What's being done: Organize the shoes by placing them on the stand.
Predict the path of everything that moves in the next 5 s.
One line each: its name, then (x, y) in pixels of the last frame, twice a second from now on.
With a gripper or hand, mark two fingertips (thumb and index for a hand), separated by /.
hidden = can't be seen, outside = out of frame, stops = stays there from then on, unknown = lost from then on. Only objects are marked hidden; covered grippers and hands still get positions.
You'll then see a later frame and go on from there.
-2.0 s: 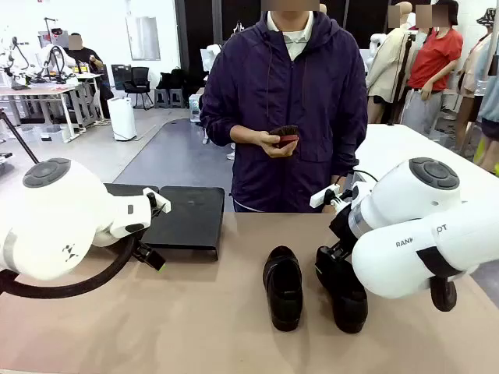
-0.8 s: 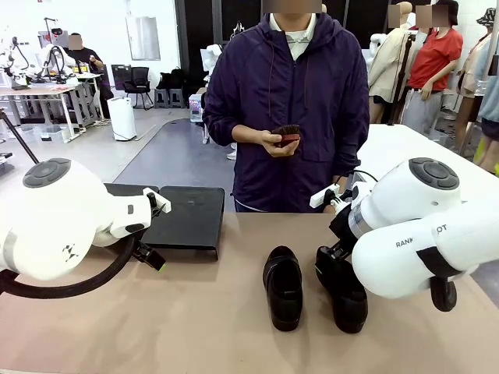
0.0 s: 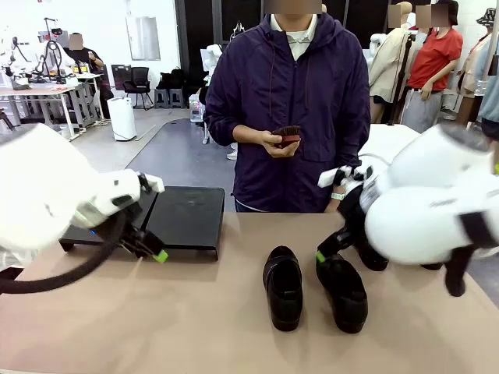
black leather shoe: (283, 288) (283, 288) (283, 288) (283, 288) (283, 288) (283, 288) (283, 286) (284, 251) (282, 190) (275, 162) (275, 161)
red-brown shoe brush: (286, 136) (287, 137) (287, 138) (281, 140) (275, 146) (264, 150) (260, 153) (259, 152) (253, 146) (249, 141) (253, 134)
hand on the left: (281, 139)/(299, 143) (281, 140)/(299, 143) (281, 141)/(299, 144) (275, 143)/(294, 146) (269, 149)/(288, 150) (256, 153)/(276, 155) (252, 157)/(273, 158) (251, 155)/(271, 156) (245, 149)/(265, 150) (240, 145)/(260, 145) (247, 133)/(262, 138)
hand on the right: (325, 211)/(330, 221) (325, 212)/(331, 222) (324, 212)/(330, 221) (310, 207)/(313, 214) (296, 201)/(295, 213) (291, 271)/(310, 297) (291, 283)/(304, 313) (293, 240)/(301, 275) (291, 177)/(297, 210) (284, 150)/(288, 181) (284, 150)/(287, 181)
robot's left gripper: (162, 262)/(135, 250) (83, 221)/(62, 216) outside outside outside stops
robot's right gripper: (347, 243)/(321, 258) (418, 220)/(390, 230) outside outside outside outside outside outside outside outside (435, 214)/(404, 219)

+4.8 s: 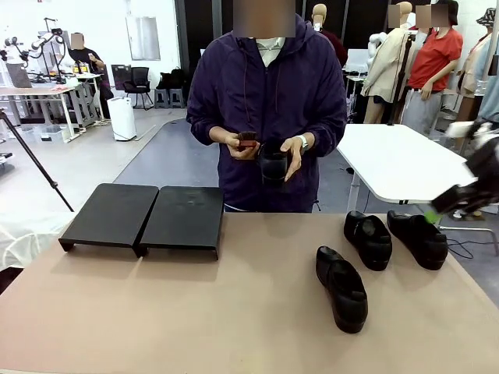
black leather shoe: (369, 240) (369, 240) (369, 240) (369, 240) (369, 240) (369, 240) (376, 236) (393, 225) (410, 214) (440, 229) (433, 237)
black leather shoe: (274, 161) (277, 161) (283, 161) (286, 161) (286, 161) (286, 160) (284, 158) (282, 157) (279, 157) (280, 159) (279, 196)
red-brown shoe brush: (247, 140) (261, 125) (272, 131) (277, 134) (277, 134) (276, 133) (274, 130) (269, 124) (265, 119) stops
hand on the left: (239, 143)/(259, 144) (260, 118)/(267, 128) (269, 130)/(284, 127) (273, 136)/(290, 127) (273, 136)/(290, 127) (272, 135)/(289, 126) (270, 130)/(286, 124) (265, 121)/(278, 122) (261, 112)/(271, 119) (261, 113)/(270, 121) (260, 115)/(268, 125)
hand on the right: (282, 150)/(285, 181) (286, 150)/(289, 181) (294, 150)/(296, 181) (297, 150)/(299, 181) (296, 149)/(299, 180) (296, 147)/(298, 178) (295, 145)/(297, 177) (292, 144)/(294, 176) (290, 144)/(292, 175) (291, 146)/(293, 178) (292, 186)/(295, 220)
robot's right gripper: (468, 211)/(434, 216) (446, 213)/(414, 218) (424, 222)/(396, 224) (407, 235)/(381, 233) (406, 232)/(381, 231) (396, 234)/(373, 233) (387, 234)/(377, 234) (384, 231)/(383, 231) (416, 208)/(414, 208) (469, 225)/(467, 225) (468, 231)/(466, 230)

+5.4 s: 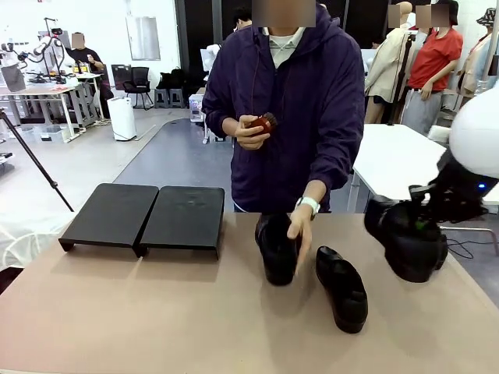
black leather shoe: (405, 238) (460, 236) (497, 232) (497, 231) (409, 226) (320, 220) (238, 256) (184, 285) (171, 304) (166, 313) (165, 314)
black leather shoe: (277, 244) (280, 272) (283, 288) stops
red-brown shoe brush: (263, 125) (261, 129) (262, 132) (267, 128) (265, 123) (264, 118) (261, 117) (260, 118) (260, 120) (267, 122) (277, 123)
hand on the left: (257, 118)/(264, 128) (256, 122)/(262, 133) (257, 125)/(262, 137) (262, 122)/(268, 132) (261, 116)/(269, 125) (260, 111)/(269, 119) (257, 111)/(266, 120) (255, 112)/(264, 121) (256, 114)/(265, 123) (264, 116)/(273, 125) (274, 117)/(283, 126)
hand on the right: (291, 237)/(296, 274) (294, 267)/(300, 303) (296, 283)/(304, 316) (295, 228)/(304, 251) (308, 212)/(315, 229) (321, 195)/(326, 207) outside outside outside outside outside
robot's right gripper: (423, 229)/(421, 228) outside outside outside outside (342, 210)/(340, 209) (232, 235)/(230, 235) (196, 292)/(194, 291) (177, 309)/(175, 309) (178, 310)/(176, 309) (193, 310)/(172, 307)

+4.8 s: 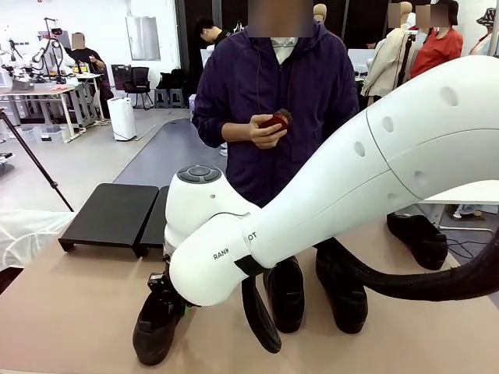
black leather shoe: (343, 289) (343, 289) (343, 289) (343, 289) (343, 272) (341, 209) hidden (301, 152) (298, 150) (298, 149) (304, 152)
red-brown shoe brush: (275, 122) (278, 123) hidden hidden (272, 131) (273, 128) (271, 125) (266, 125) (262, 124) (263, 123) (271, 123)
hand on the left: (272, 116)/(281, 125) (274, 120)/(283, 130) (274, 126)/(282, 137) (271, 129)/(278, 140) (270, 124)/(277, 136) (271, 121)/(278, 132) (268, 119)/(276, 129) (262, 120)/(270, 129) (257, 119)/(266, 127) (258, 118)/(268, 126) (267, 118)/(276, 127)
hand on the right: outside outside (337, 228)/(346, 254) (356, 291)/(370, 323) (358, 268)/(371, 300) (355, 187)/(366, 216) outside (308, 136)/(315, 170) (306, 133)/(312, 167) (307, 132)/(312, 165) (313, 135)/(318, 168)
robot's right gripper: (186, 311)/(172, 309) (199, 296)/(167, 289) (242, 255)/(198, 242) (207, 264)/(163, 255) (171, 270)/(126, 263) (175, 268)/(130, 261) (203, 263)/(158, 256) (370, 267)/(319, 247) outside outside outside

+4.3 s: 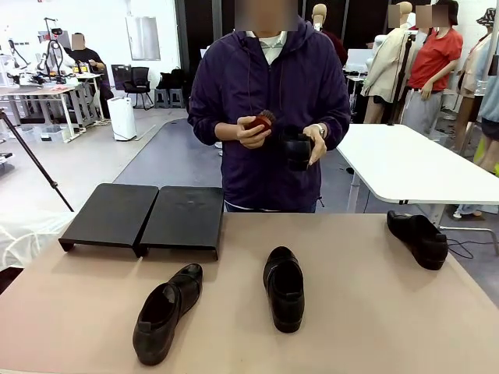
black leather shoe: (296, 148) (301, 151) (307, 153) (313, 156) (315, 156) (316, 157) (316, 157) (315, 156) (314, 155) stops
red-brown shoe brush: (260, 123) (268, 123) (276, 124) (285, 124) (291, 127) (298, 130) (301, 132) (297, 131) (298, 130) stops
hand on the left: (255, 118)/(264, 126) (264, 118)/(273, 127) (272, 118)/(281, 127) (281, 118)/(289, 128) (286, 125)/(299, 127) (291, 132)/(310, 125) (294, 135)/(314, 124) (292, 133)/(310, 123) (292, 131)/(310, 122) (293, 129)/(311, 120) (294, 128)/(312, 118)
hand on the right: (304, 131)/(310, 164) (311, 134)/(316, 167) (317, 137)/(322, 170) (324, 139)/(328, 172) (324, 140)/(330, 173) (325, 141)/(332, 173) (326, 141)/(333, 173) (325, 140)/(332, 172) (324, 139)/(330, 171) (324, 138)/(328, 171) (323, 138)/(326, 169)
robot's left gripper: outside outside outside (33, 241)/(15, 243) (176, 320)/(145, 299) (174, 309)/(143, 291) (205, 304)/(171, 291) (203, 315)/(169, 302) (197, 323)/(162, 311) (191, 329)/(167, 321) (181, 329)/(177, 328)

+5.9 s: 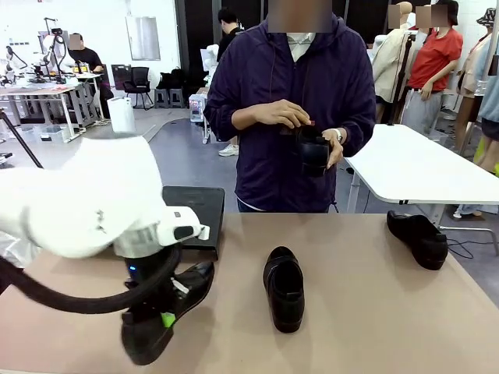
black leather shoe: (164, 314) (102, 280) (95, 276) (116, 251) (137, 226) (157, 201) (161, 201) (162, 205) (163, 210) (165, 213) (165, 213)
robot's left gripper: (168, 321)/(168, 321) (114, 289)/(114, 289) (108, 279)/(108, 279) (134, 240)/(134, 240) (164, 197)/(164, 197) (167, 202)/(167, 202) (169, 201)/(169, 201) (169, 204)/(169, 204) (170, 210)/(169, 210) (180, 207)/(163, 205) (187, 205)/(156, 200)

